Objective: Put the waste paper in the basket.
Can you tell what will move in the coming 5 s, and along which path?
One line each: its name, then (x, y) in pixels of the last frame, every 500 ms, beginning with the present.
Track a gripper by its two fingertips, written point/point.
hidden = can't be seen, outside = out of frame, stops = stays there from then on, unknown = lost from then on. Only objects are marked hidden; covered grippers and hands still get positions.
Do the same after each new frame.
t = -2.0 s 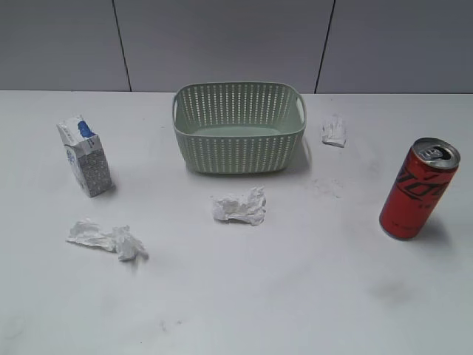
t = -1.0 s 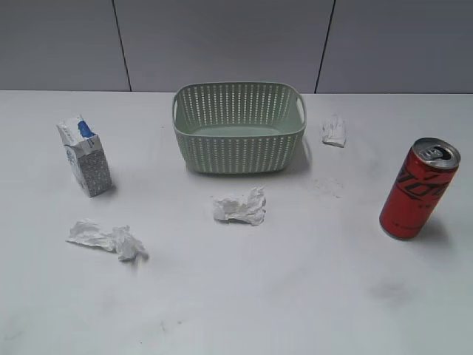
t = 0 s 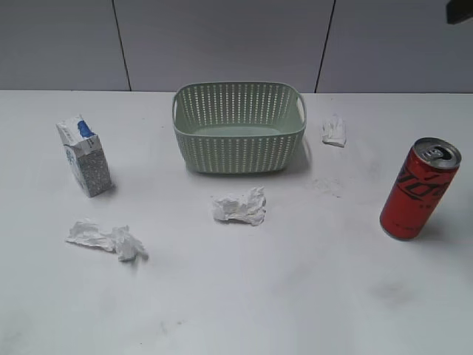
small crumpled white paper: (334, 132) (334, 132) (334, 132) (334, 132) (334, 132) (334, 132) (334, 132) (336, 132) (340, 133) (333, 96) (313, 48)
robot's right gripper: (448, 15)/outside (353, 66)/(390, 62) (322, 104)/(355, 103) (321, 118)/(353, 116) (318, 124)/(349, 122) (320, 123)/(351, 124) (321, 120)/(350, 120) (329, 131)/(355, 129) (338, 130)/(344, 129) (352, 83)/(352, 83) (309, 45)/(309, 45)

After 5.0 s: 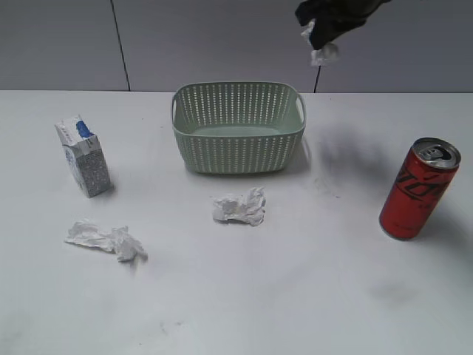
small crumpled white paper: (321, 46) (239, 81) (229, 137) (229, 137) (229, 137) hidden hidden hidden (229, 137) (229, 137) hidden
medium crumpled white paper: (239, 207) (239, 207) (239, 207) (239, 207) (239, 207) (239, 207) (239, 207) (238, 208) (234, 210) (230, 222) (211, 129)
robot's right gripper: (317, 45)/(317, 45) (233, 72)/(238, 70) (230, 94)/(262, 79) (294, 53)/(328, 39) (312, 156)/(343, 139) (261, 199)/(269, 157) (245, 217)/(246, 179) (226, 220)/(229, 185) (226, 228)/(229, 196) (232, 229)/(232, 226) (213, 140)/(214, 137)

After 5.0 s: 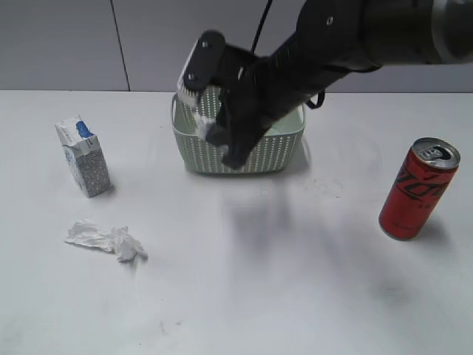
robot's right gripper: (213, 140)/(214, 137) (212, 22)/(215, 20) (204, 89)/(234, 75) (208, 61)/(244, 48) (385, 74)/(422, 60) outside outside outside outside stops

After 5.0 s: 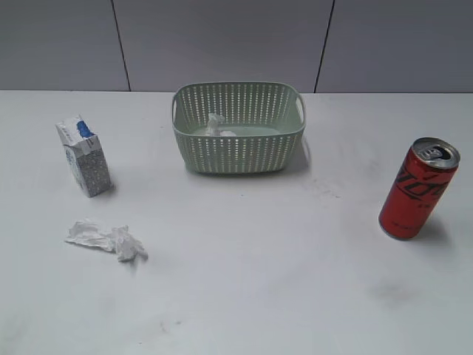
long crumpled white paper: (107, 240) (107, 240) (107, 240) (107, 240) (106, 240) (102, 241) (93, 242) (87, 227) (106, 140) (165, 48) (194, 98)
robot's left gripper: outside outside outside (60, 212)/(61, 261) (110, 209)/(105, 252) (128, 241)/(124, 280) (141, 253)/(141, 259) (135, 246)/(135, 247) (157, 155)/(157, 155) outside (226, 61)/(231, 63)

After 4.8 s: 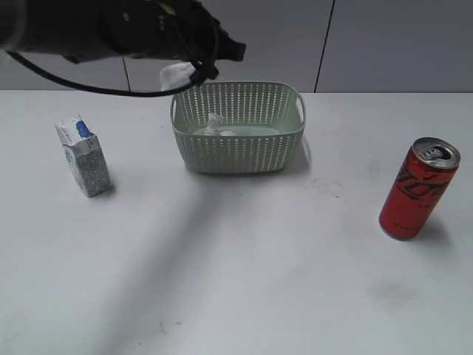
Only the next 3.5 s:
long crumpled white paper: (185, 75) (207, 132) stops
robot's left gripper: (226, 41)/(227, 41) (214, 60)/(246, 75) (226, 37)/(259, 52) (116, 37)/(152, 47) outside/(32, 22) outside outside outside

